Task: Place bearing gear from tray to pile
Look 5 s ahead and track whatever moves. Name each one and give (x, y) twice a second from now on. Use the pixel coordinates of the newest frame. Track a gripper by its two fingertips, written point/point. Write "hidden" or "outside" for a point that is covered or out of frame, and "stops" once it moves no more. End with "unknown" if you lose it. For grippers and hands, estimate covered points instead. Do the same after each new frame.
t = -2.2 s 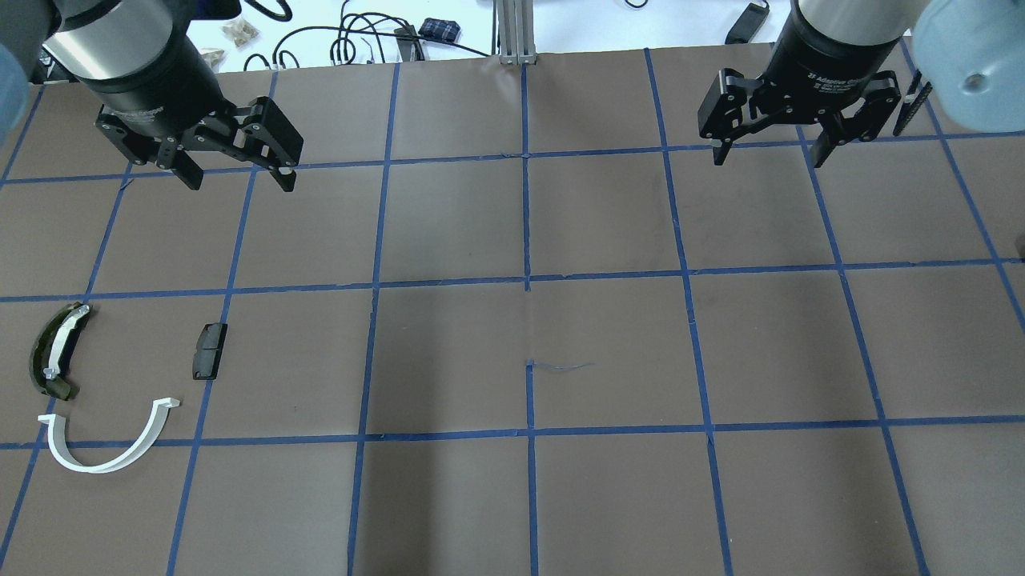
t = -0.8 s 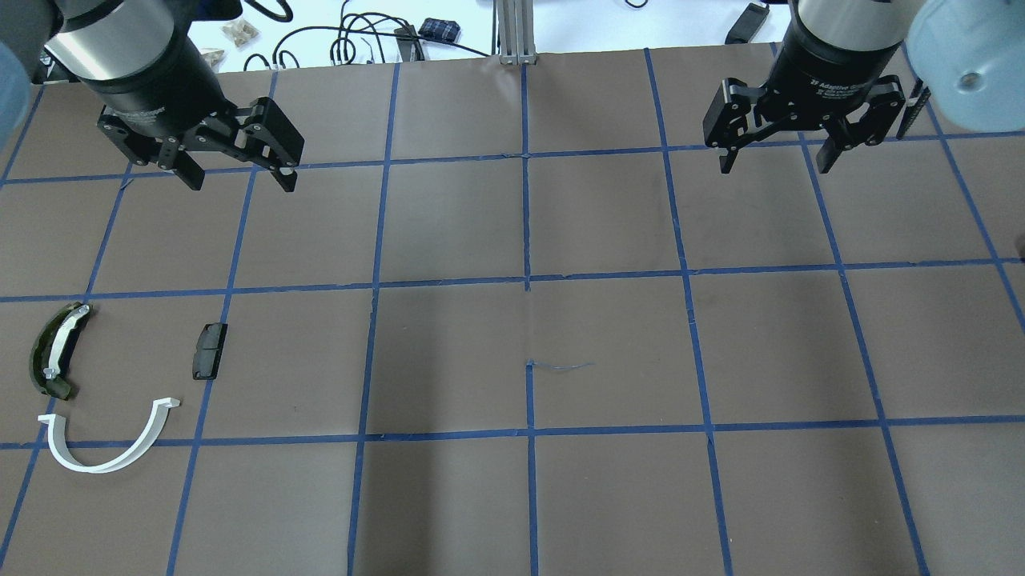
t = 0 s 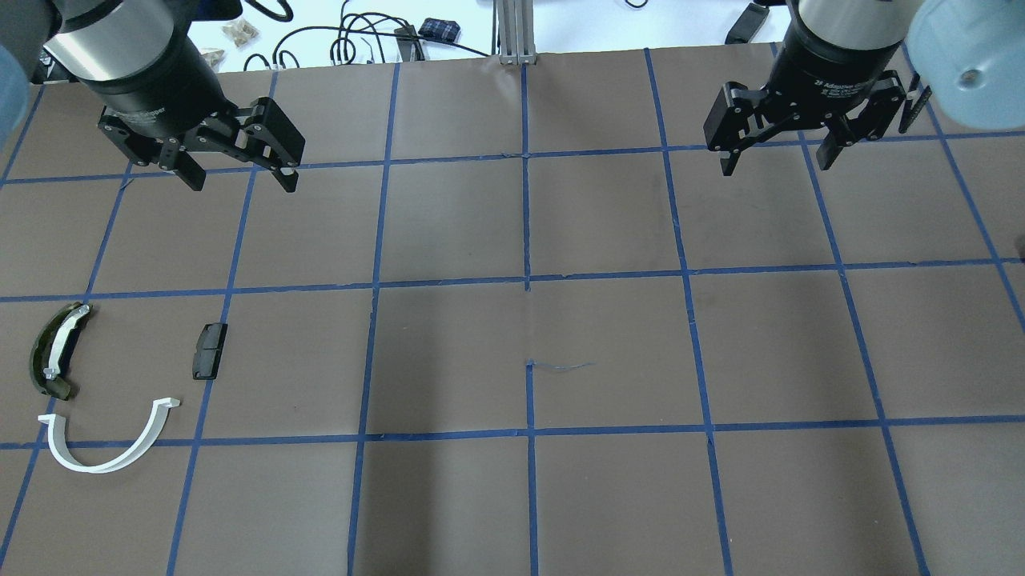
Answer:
robot's right gripper: (729, 168)/(819, 164) (753, 160)/(841, 147) (917, 163)/(994, 140) outside outside outside outside outside outside outside outside

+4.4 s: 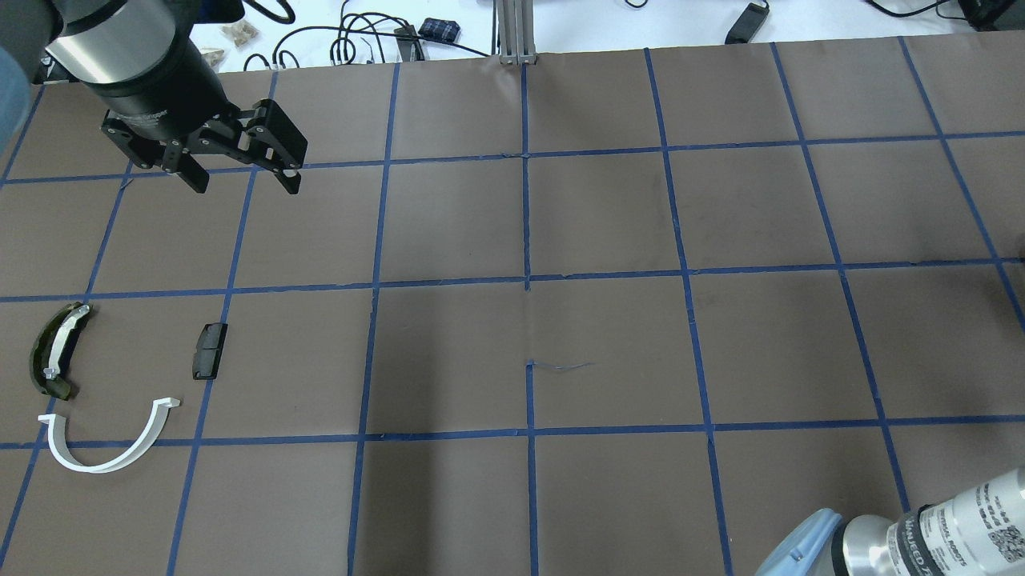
small black bearing gear: hidden hidden (879, 186) (775, 215) (646, 251) (526, 285) stops
robot's left gripper: (211, 187)/(295, 187) (211, 188)/(295, 188) (210, 187)/(294, 187) (210, 188)/(294, 188) (210, 188)/(294, 188) (211, 190)/(294, 190) (213, 193)/(296, 193) (324, 202)/(398, 198) (448, 248)/(510, 245) (487, 264)/(543, 263) (500, 278)/(551, 277)
robot's right gripper: outside outside (917, 188)/(925, 177) (736, 188)/(748, 181) (554, 246)/(569, 241) (520, 278)/(544, 270) (583, 220)/(636, 199) (812, 175)/(858, 141) outside outside outside

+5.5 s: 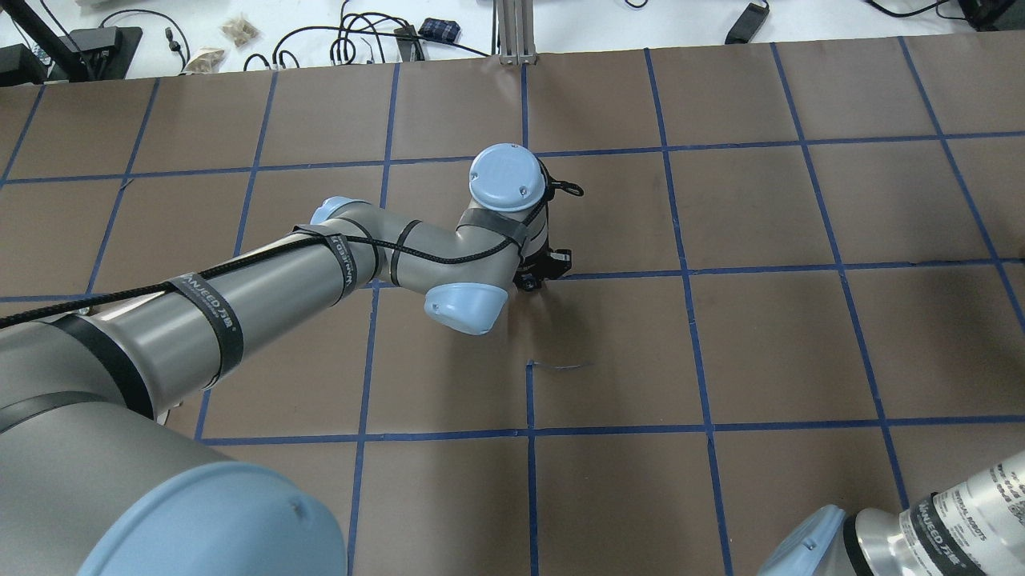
small black bearing gear: (528, 285) (505, 269) (391, 239) (280, 270) (255, 296) (170, 308) (149, 338) stops
small black bearing gear: hidden hidden hidden hidden hidden (785, 164) (583, 204) (514, 248) (510, 258) (515, 264) (519, 269)
robot's left gripper: (519, 279)/(540, 279) (509, 264)/(523, 264) (380, 234)/(394, 235) (277, 272)/(291, 273) (263, 290)/(276, 291) (163, 305)/(177, 307) (140, 326)/(156, 328) (136, 270)/(179, 277) (240, 238)/(286, 240) (329, 240)/(378, 235) (424, 261)/(473, 252)
robot's right gripper: outside outside outside outside (998, 199)/(1006, 190) (777, 163)/(789, 156) (580, 201)/(594, 198) (504, 246)/(519, 244) (516, 262)/(532, 259) (518, 230)/(573, 220) (570, 194)/(640, 183)

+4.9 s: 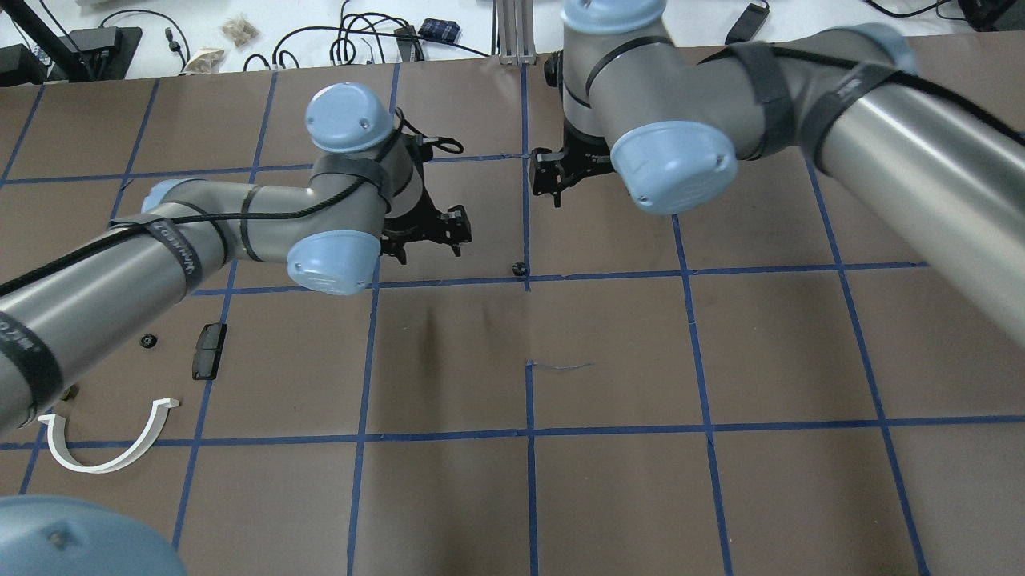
small black bearing gear: (519, 269) (519, 269) (512, 267) (431, 249) (350, 231) (247, 251) (121, 326) (123, 351) (123, 345) stops
robot's left gripper: (410, 257)/(459, 249) (484, 275)/(531, 265) (505, 268)/(538, 262) (512, 263)/(525, 261) (387, 224)/(402, 223) (221, 261)/(236, 262) (106, 328)/(120, 329) (121, 351)/(134, 351) (119, 346)/(132, 347) (121, 339)/(133, 339) (113, 319)/(131, 319)
robot's right gripper: (562, 199)/(630, 188) (619, 184)/(698, 175) (630, 180)/(710, 171) (632, 182)/(712, 174) (658, 152)/(743, 146) (695, 139)/(785, 136) stops

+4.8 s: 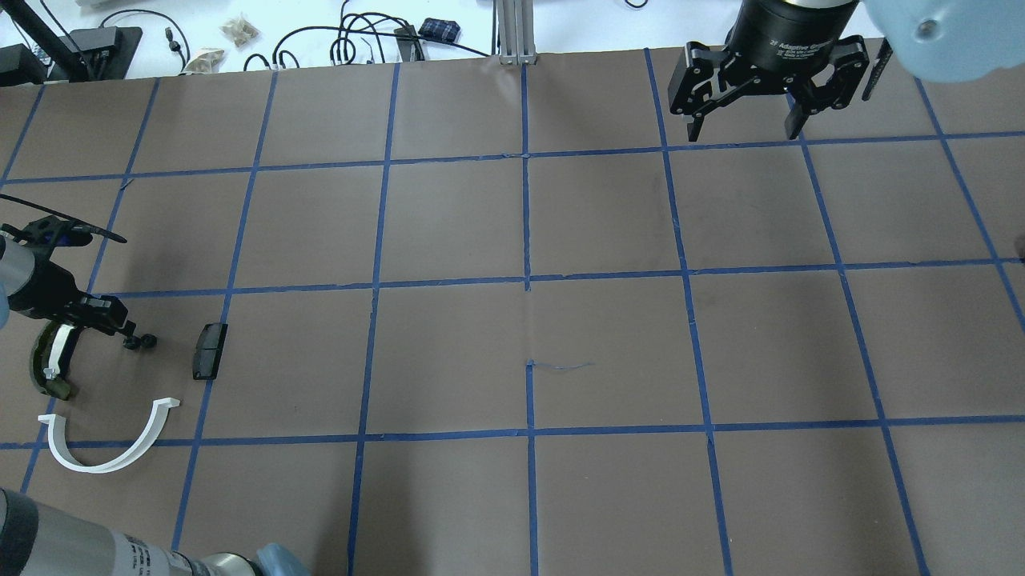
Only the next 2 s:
robot's left gripper: (119, 330)/(134, 330) (112, 288)/(134, 288) (154, 217)/(190, 215) (249, 179)/(313, 180) (249, 195)/(328, 198)

